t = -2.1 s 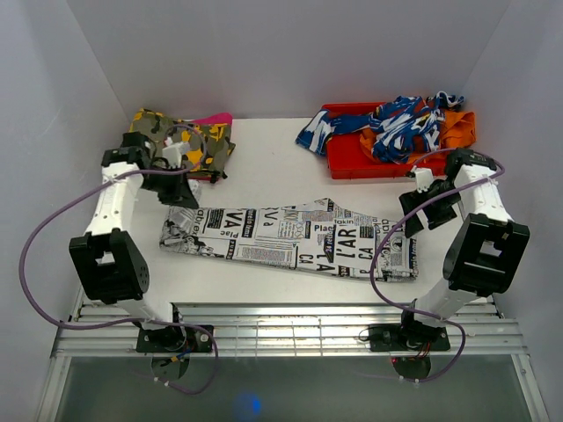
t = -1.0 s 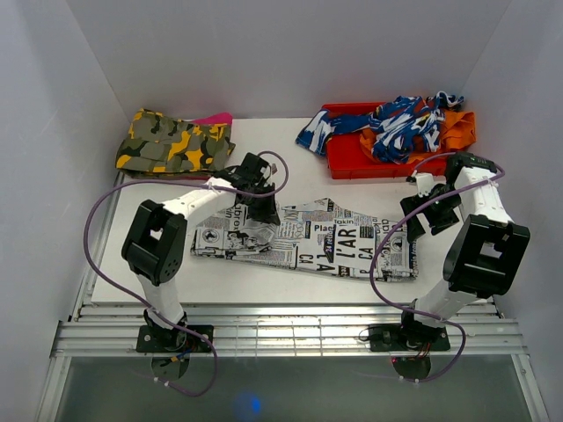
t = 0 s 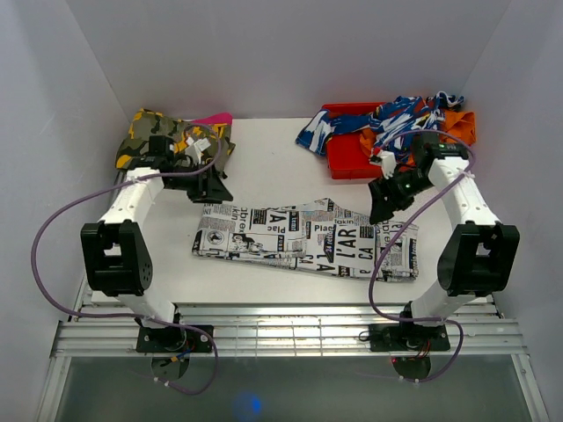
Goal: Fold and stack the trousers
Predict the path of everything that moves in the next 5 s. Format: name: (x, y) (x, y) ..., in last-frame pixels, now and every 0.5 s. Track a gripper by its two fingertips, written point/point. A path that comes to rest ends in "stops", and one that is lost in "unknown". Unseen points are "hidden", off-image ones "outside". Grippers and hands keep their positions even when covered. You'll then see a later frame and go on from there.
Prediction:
robot's left gripper: (224, 202)/(234, 199) (203, 246)/(210, 239) (202, 227)/(211, 228) (259, 237)/(264, 248) (262, 246)/(266, 256) (263, 254)/(263, 254) (259, 263)/(259, 263) (246, 236)/(256, 253) (155, 249)/(166, 244) (179, 245)/(182, 243) (200, 235)/(203, 231)
robot's right gripper: (370, 222)/(383, 213) (309, 236)/(315, 229) (313, 252)/(320, 244) (347, 251)/(357, 244) (363, 255)/(374, 249) (368, 256)/(378, 252) (368, 255)/(377, 251) (364, 246)/(375, 241) (373, 232)/(386, 225) (359, 221)/(365, 216) (320, 231)/(323, 226)

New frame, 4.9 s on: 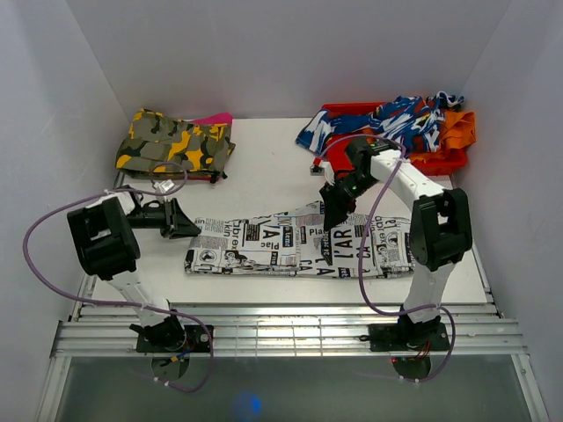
newspaper-print trousers: (303, 244) (292, 239) (292, 239) (288, 236) (284, 234) (279, 231) (285, 232) (294, 239) (297, 242) (301, 241) (302, 240)
robot's left gripper: (198, 233)/(201, 230) (185, 220)/(193, 213) (170, 248)/(179, 241) (187, 241)/(189, 238) (171, 213)/(171, 213) (216, 188)/(216, 188) (271, 205)/(271, 205) (312, 227)/(312, 227) (332, 231)/(332, 231) (343, 240)/(343, 240) (348, 240)/(348, 240)
robot's right gripper: (324, 229)/(327, 224) (328, 239)/(331, 234) (384, 228)/(391, 226) (404, 245)/(421, 246) (393, 239)/(407, 245) (362, 239)/(372, 245) (350, 246)/(351, 247) stops

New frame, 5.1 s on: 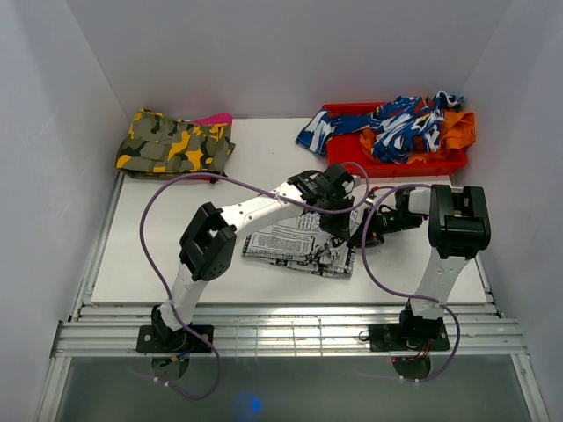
newspaper-print trousers: (302, 239) (301, 237) (301, 237) (302, 237) (309, 238) (308, 222) stops
robot's left gripper: (349, 240)/(349, 240) (335, 249)/(350, 251) (276, 198)/(283, 199) (270, 242)/(274, 240) (257, 238)/(261, 234) (237, 206)/(252, 204) (243, 257)/(257, 245) (253, 262)/(266, 247) (255, 262)/(270, 247) (247, 253)/(265, 240) (258, 254)/(274, 243)
robot's right gripper: (347, 245)/(347, 245) (349, 239)/(355, 243) (359, 222)/(366, 225) (326, 263)/(330, 263) (337, 256)/(344, 254) (349, 208)/(367, 195) (360, 220)/(380, 220) (348, 225)/(361, 231) (351, 238)/(367, 246) (348, 239)/(361, 253) (338, 239)/(351, 252)

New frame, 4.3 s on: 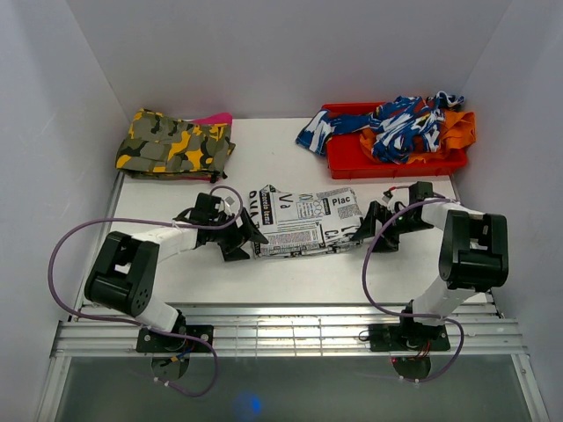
newspaper-print trousers: (305, 222) (306, 222) (306, 222) (306, 222) (295, 212) (283, 201) (240, 165) (192, 125) (173, 133) (172, 138) (172, 140)
robot's left gripper: (249, 255)/(266, 242) (253, 251)/(269, 239) (256, 255)/(273, 243) (255, 258)/(271, 245) (257, 250)/(257, 250) (239, 206)/(239, 206) (200, 156)/(200, 156) (140, 136)/(140, 136) (119, 145)/(119, 145) (130, 156)/(130, 156) (118, 159)/(129, 156)
robot's right gripper: (352, 240)/(368, 250) (342, 238)/(355, 252) (338, 237)/(353, 251) (350, 229)/(365, 243) (346, 236)/(347, 237) (319, 206)/(322, 206) (281, 156)/(284, 155) (228, 134)/(232, 133) (207, 149)/(210, 147) (211, 154)/(214, 152) (214, 152)/(234, 139)

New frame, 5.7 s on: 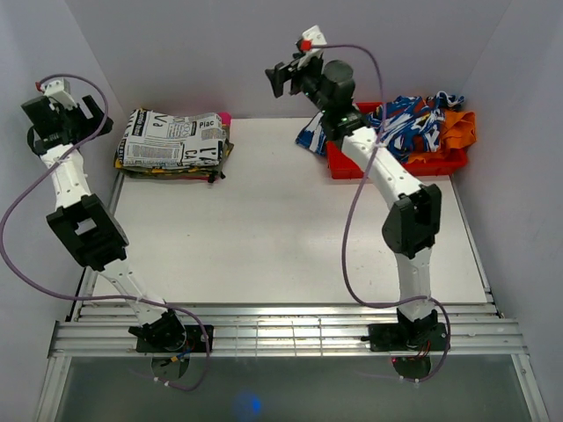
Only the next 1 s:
robot's left gripper: (86, 130)/(111, 121) (184, 125)/(210, 128) (217, 214)/(239, 217)
robot's right gripper: (266, 71)/(291, 57) (360, 142)/(386, 131) (372, 227)/(396, 218)

